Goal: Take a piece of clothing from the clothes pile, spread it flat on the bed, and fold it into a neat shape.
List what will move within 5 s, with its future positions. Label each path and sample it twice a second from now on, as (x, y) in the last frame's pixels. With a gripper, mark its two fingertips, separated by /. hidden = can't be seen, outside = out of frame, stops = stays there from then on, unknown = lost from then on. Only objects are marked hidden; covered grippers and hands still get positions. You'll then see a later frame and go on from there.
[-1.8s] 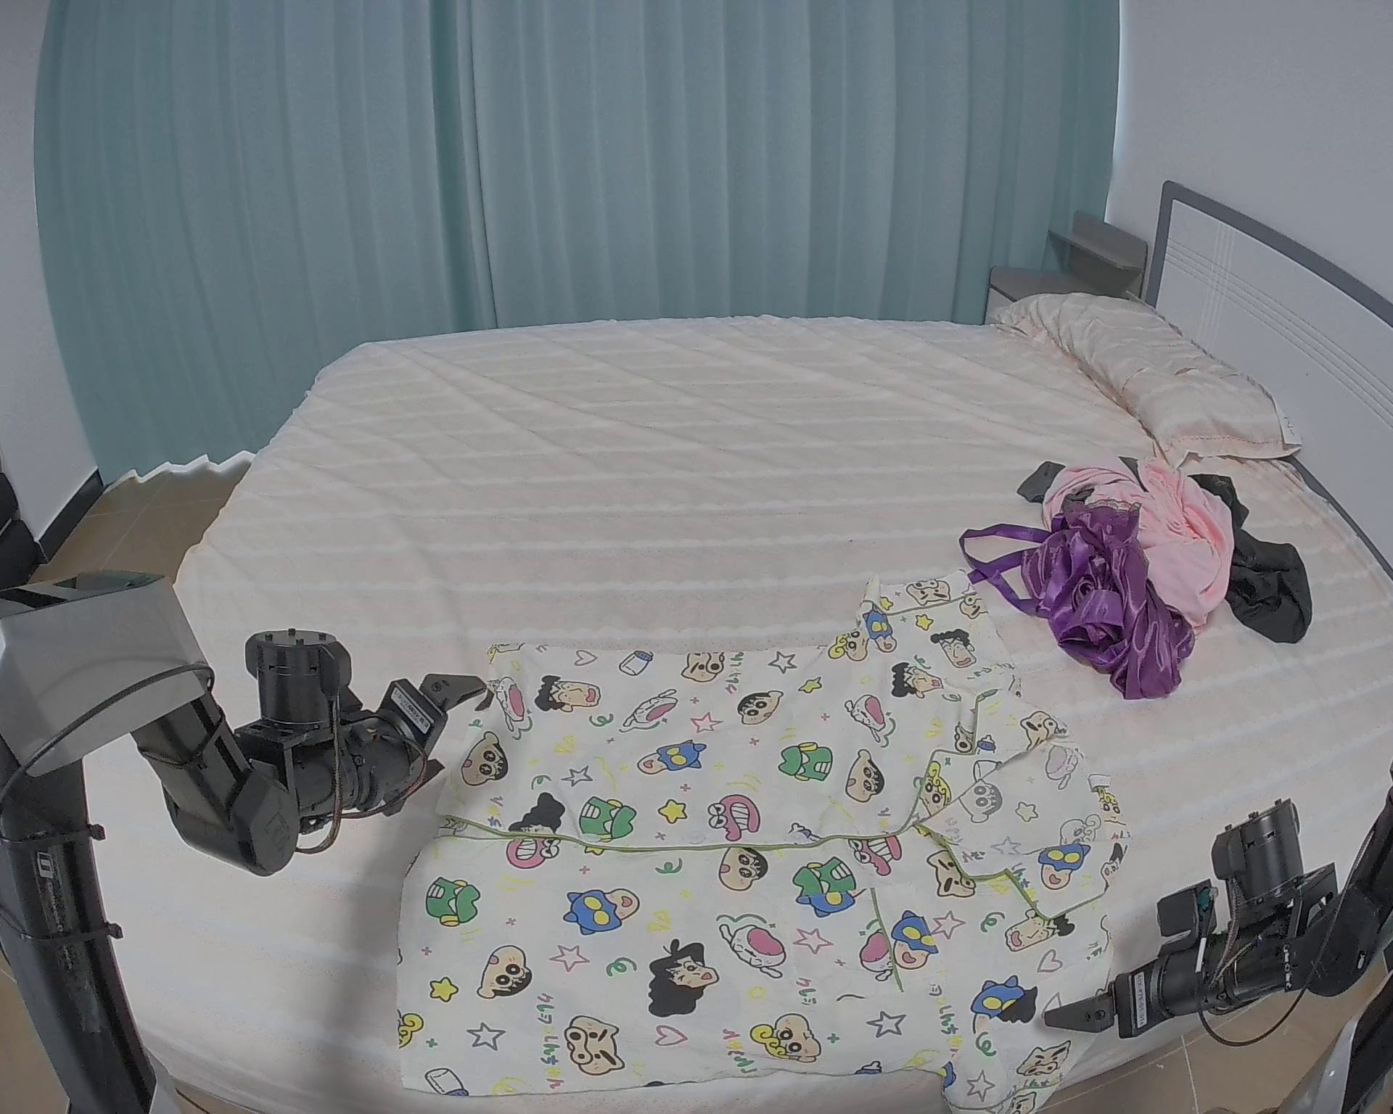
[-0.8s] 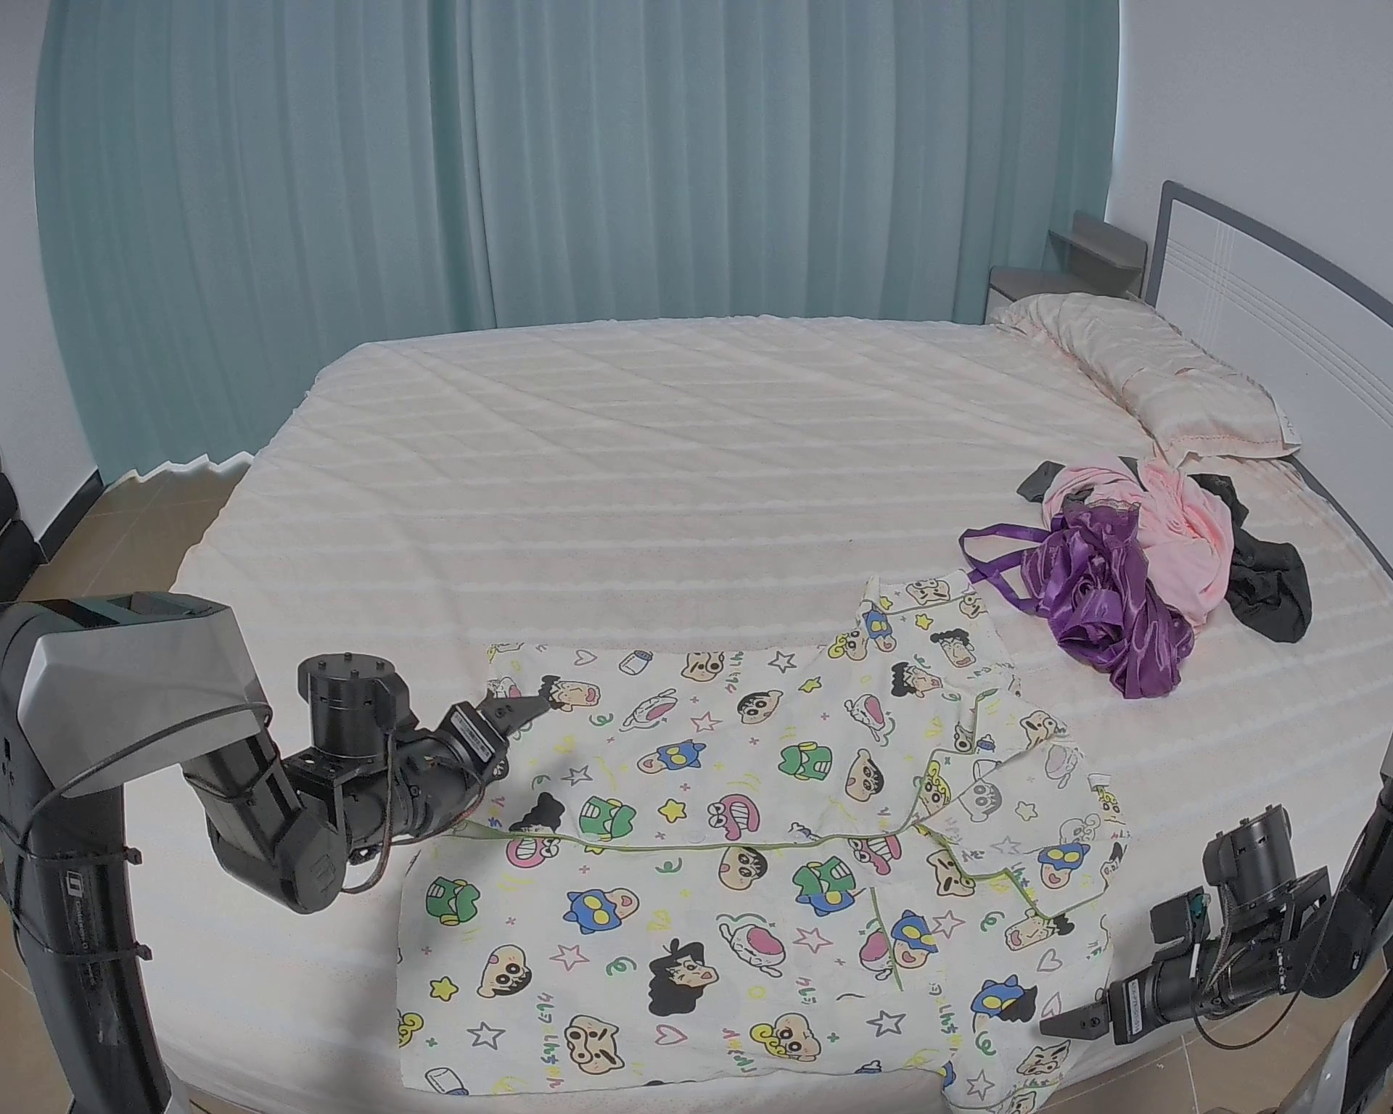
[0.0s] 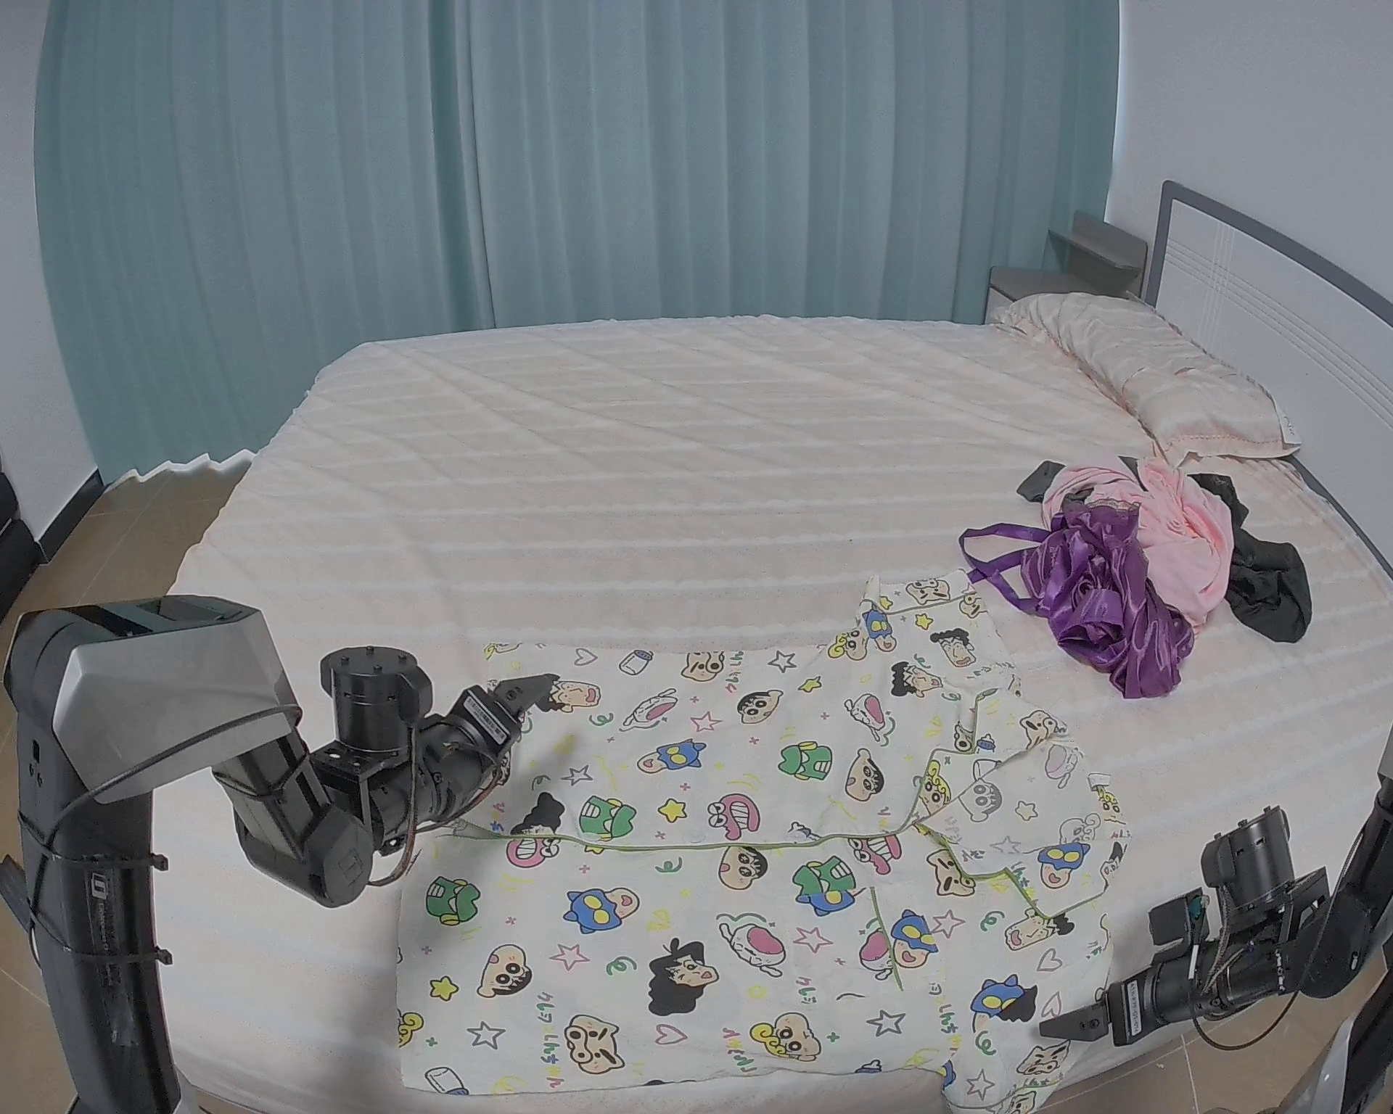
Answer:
robot's left gripper: (490, 752)/(541, 684) (515, 786)/(578, 729) (493, 770)/(555, 709) (422, 796)/(476, 728) (435, 814)/(489, 747) (444, 811)/(483, 764) (453, 787)/(456, 783) (433, 785)/(437, 781) (432, 791)/(449, 776) (428, 832)/(487, 776) (439, 822)/(497, 766)

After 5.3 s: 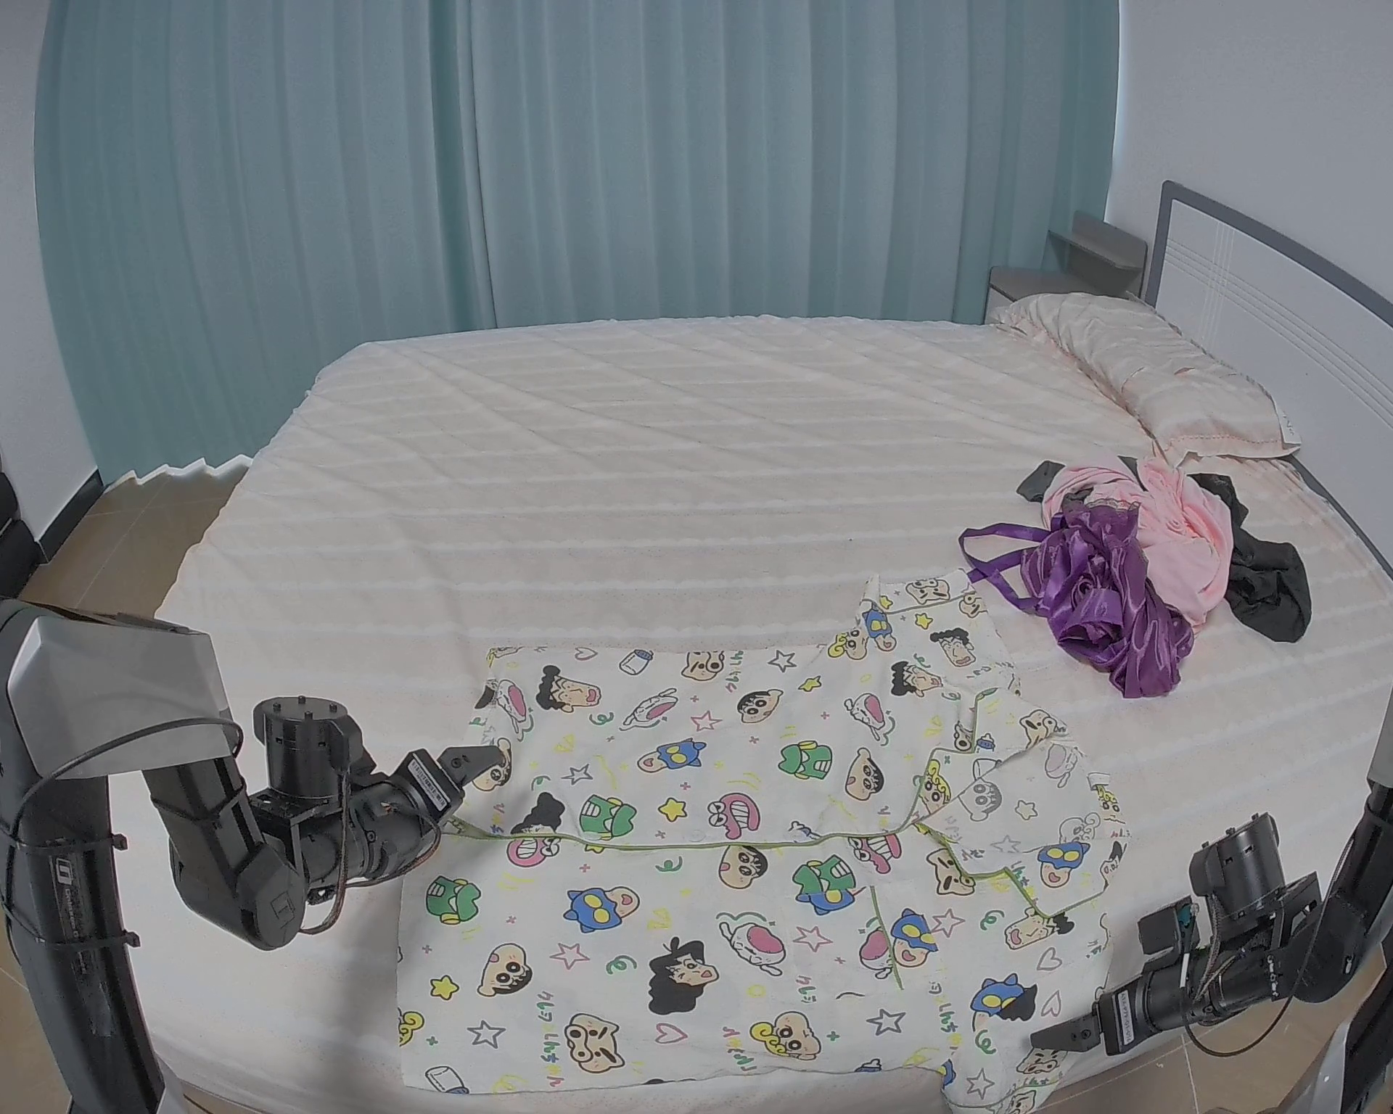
robot's left gripper: (443, 818)/(498, 756) (448, 808)/(504, 746) (447, 788)/(502, 725) (460, 813)/(515, 752) (459, 791)/(463, 787) (458, 809)/(462, 806) (438, 779)/(442, 776) (414, 769)/(419, 767) (393, 816)/(472, 777) (389, 752)/(464, 703) (432, 701)/(488, 645)
robot's right gripper: (1035, 1036)/(1115, 996) (1035, 1036)/(1114, 996) (1035, 1036)/(1114, 996) (1035, 1036)/(1114, 996) (1035, 1036)/(1115, 996) (1035, 1035)/(1115, 995) (1035, 1035)/(1115, 994) (1036, 1034)/(1115, 994) (1040, 1019)/(1119, 980) (1053, 933)/(1131, 917) (1047, 938)/(1125, 922)

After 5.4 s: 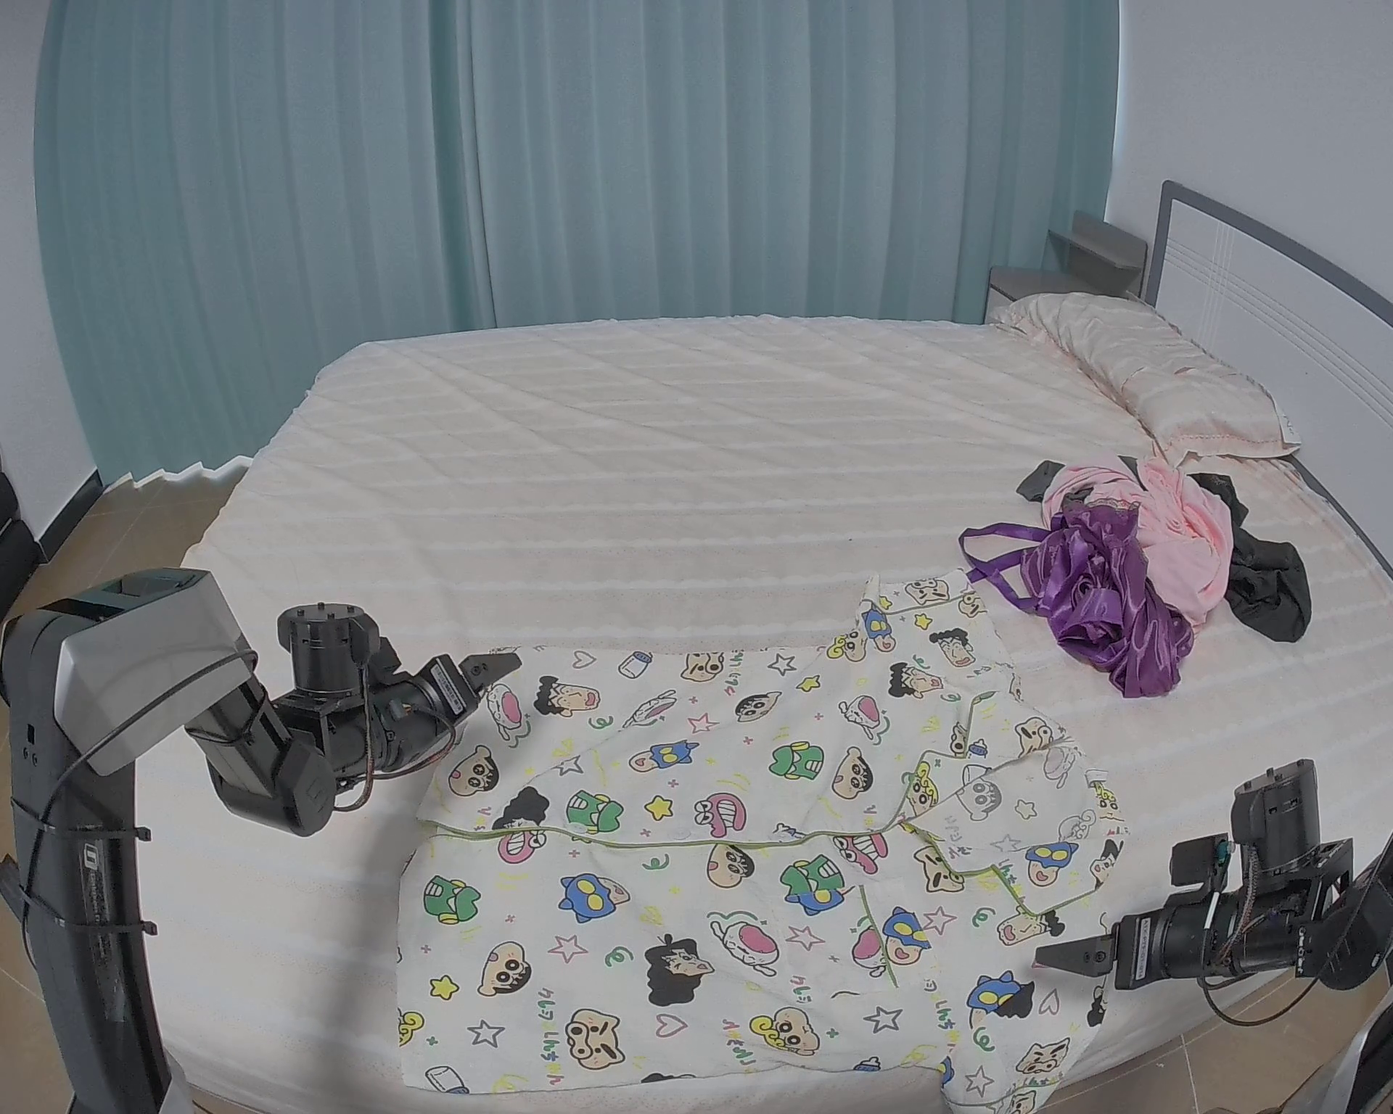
white cartoon-print pajama shirt: (766, 855) (766, 855) (764, 855) (764, 855) (764, 855) (764, 828) (762, 777) (762, 757) stops
robot's left gripper: (458, 711)/(515, 662) (482, 710)/(490, 704) (455, 699)/(459, 697) (441, 708)/(482, 687) (401, 722)/(470, 675) (390, 801)/(462, 747) (405, 898)/(481, 844) (411, 947)/(495, 900) (421, 960)/(506, 915) (460, 931)/(465, 928) (452, 902)/(456, 899)
robot's right gripper: (1040, 951)/(1119, 933) (1037, 956)/(1116, 937) (1036, 958)/(1115, 940) (1037, 940)/(1115, 926) (1050, 771)/(1122, 790) (1070, 847)/(1136, 874) (1077, 864)/(1139, 894) (1073, 868)/(1136, 896) (1072, 869)/(1136, 896) (1071, 871)/(1135, 897) (1055, 837)/(1122, 865)

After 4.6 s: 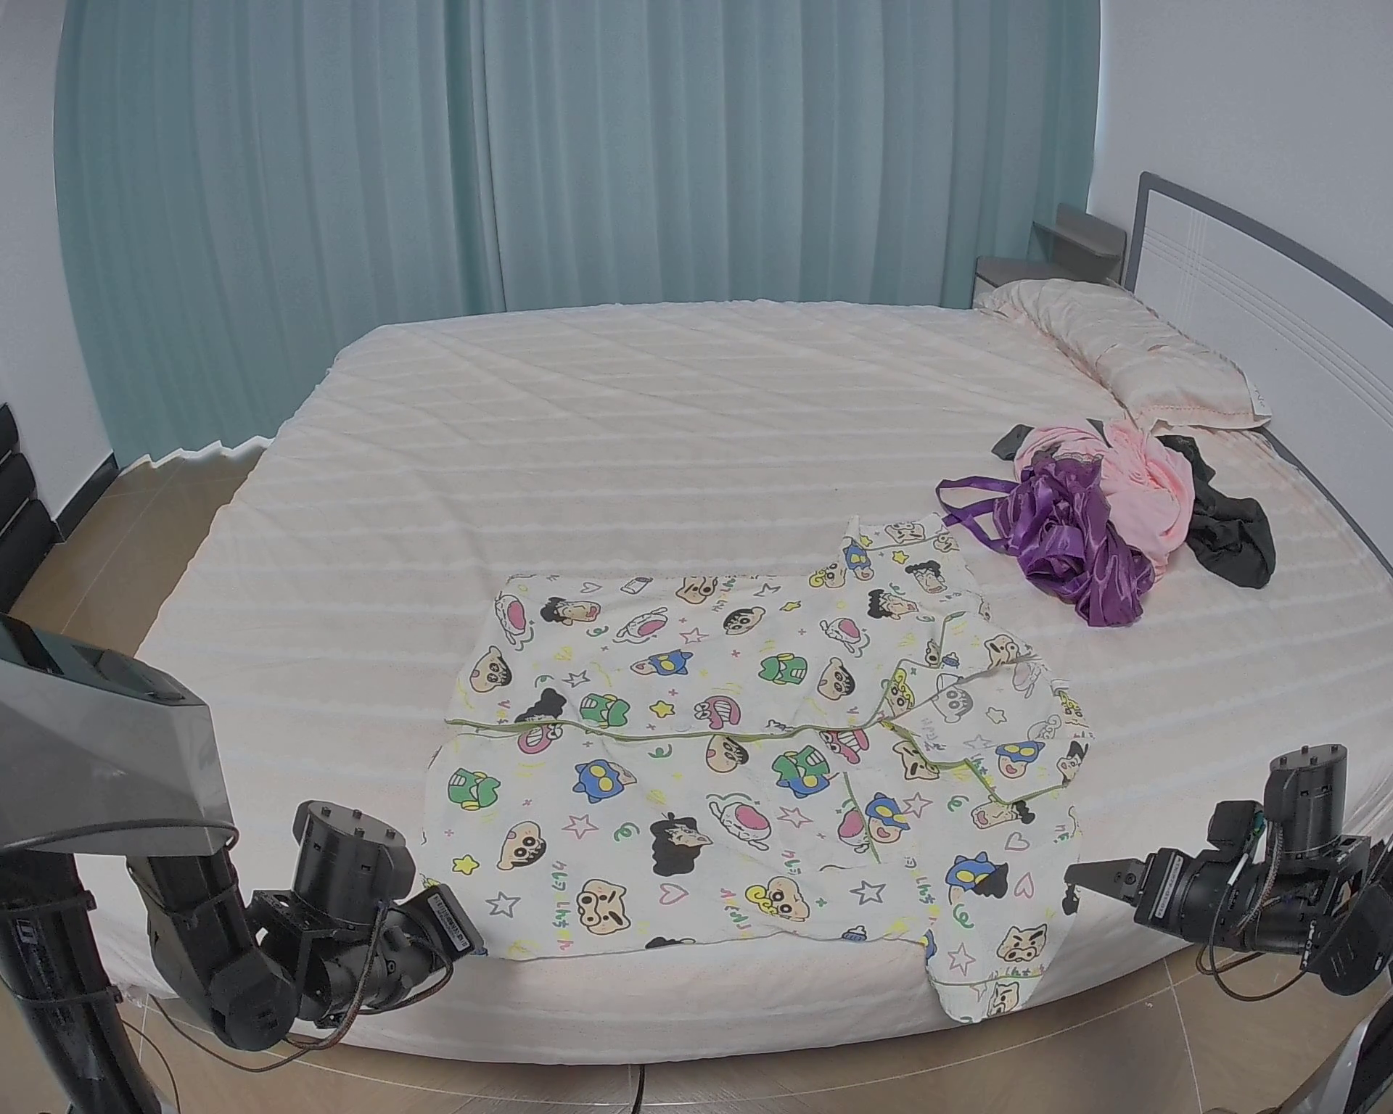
robot's left gripper: (459, 929)/(464, 926) (450, 898)/(455, 895) stops
robot's right gripper: (1070, 872)/(1134, 898) (1046, 821)/(1115, 849) (1005, 813)/(1079, 832) (1033, 800)/(1038, 801) (1030, 721)/(1035, 723) (1024, 728)/(1090, 756) (1057, 780)/(1120, 808) (1026, 867)/(1091, 875) (1015, 898)/(1079, 907) (1051, 905)/(1056, 906) (1072, 924)/(1077, 925)

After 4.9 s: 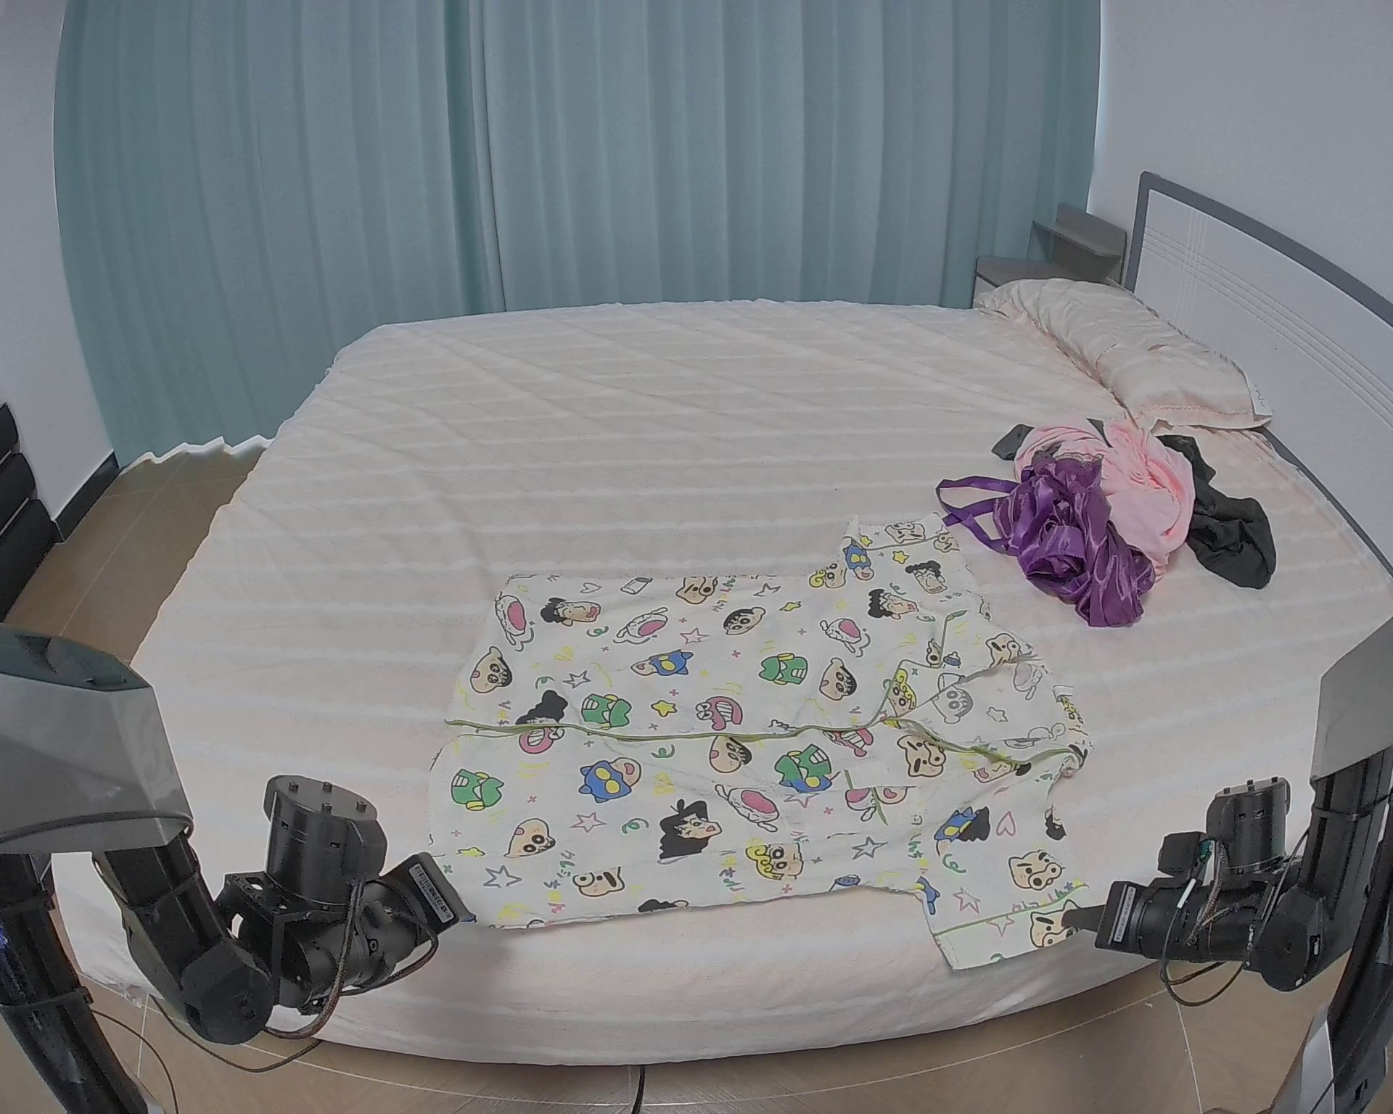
white cartoon-print pajama shirt: (766, 742) (766, 757) (764, 766) (766, 783) (768, 805) (773, 796) (771, 760) (770, 734) stops
robot's left gripper: (446, 895)/(451, 892) (424, 916)/(430, 915) (425, 956)/(431, 955) (435, 985)/(441, 985) (436, 1018)/(442, 1018) (439, 961)/(446, 961) (447, 808)/(453, 806) (471, 749)/(476, 746) (482, 737)/(487, 733) (436, 782)/(505, 716) (423, 822)/(485, 741)
robot's right gripper: (1067, 917)/(1071, 918) (1091, 941)/(1096, 941) (1113, 949)/(1119, 947) (1120, 973)/(1125, 971) (1136, 1003)/(1142, 1000) (1136, 951)/(1142, 950) (1124, 811)/(1129, 812) (1075, 720)/(1080, 723) (1042, 691)/(1047, 695) (1017, 654)/(1063, 728) (1001, 671)/(1050, 744)

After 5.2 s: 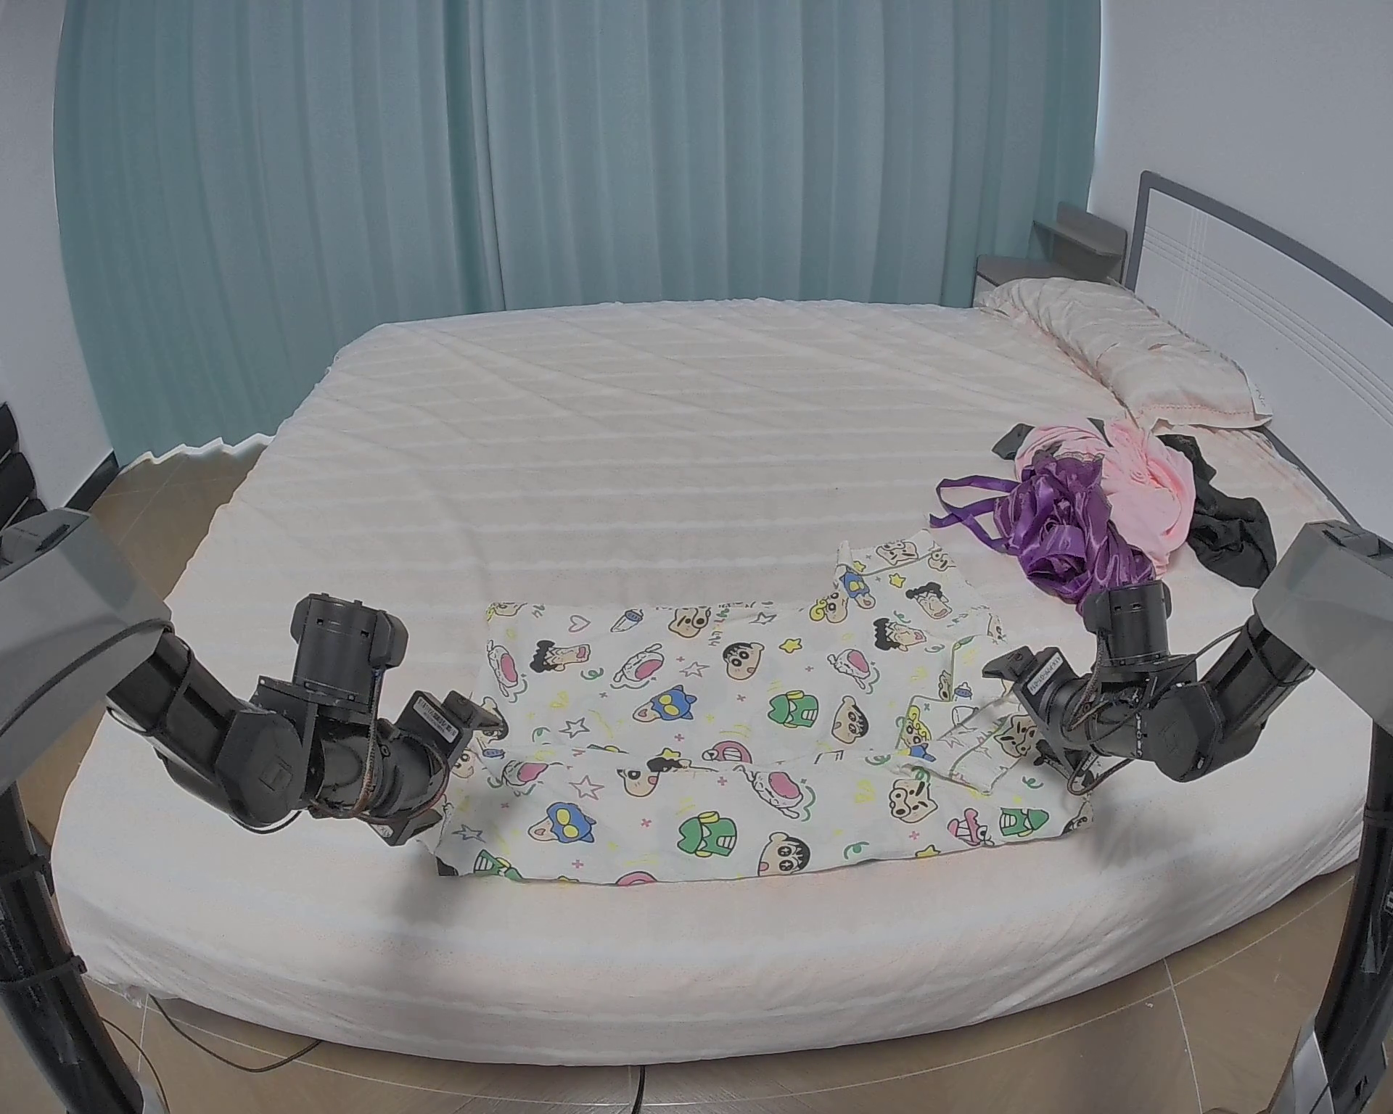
robot's left gripper: (436, 814)/(492, 727) (437, 811)/(493, 724) (447, 829)/(504, 742) (447, 848)/(504, 761) (448, 849)/(504, 763) (447, 846)/(505, 760) (407, 821)/(480, 762) (401, 835)/(477, 805) (401, 837)/(475, 810) (441, 834)/(518, 814) (446, 827)/(524, 806)
robot's right gripper: (990, 672)/(1039, 743) (1010, 713)/(1013, 717) (1039, 713)/(1043, 717) (1040, 759)/(1043, 763) (1018, 790)/(1080, 840) (1008, 761)/(1075, 821) (1025, 761)/(1081, 822) (1033, 780)/(1087, 840) (1029, 790)/(1085, 848) stops

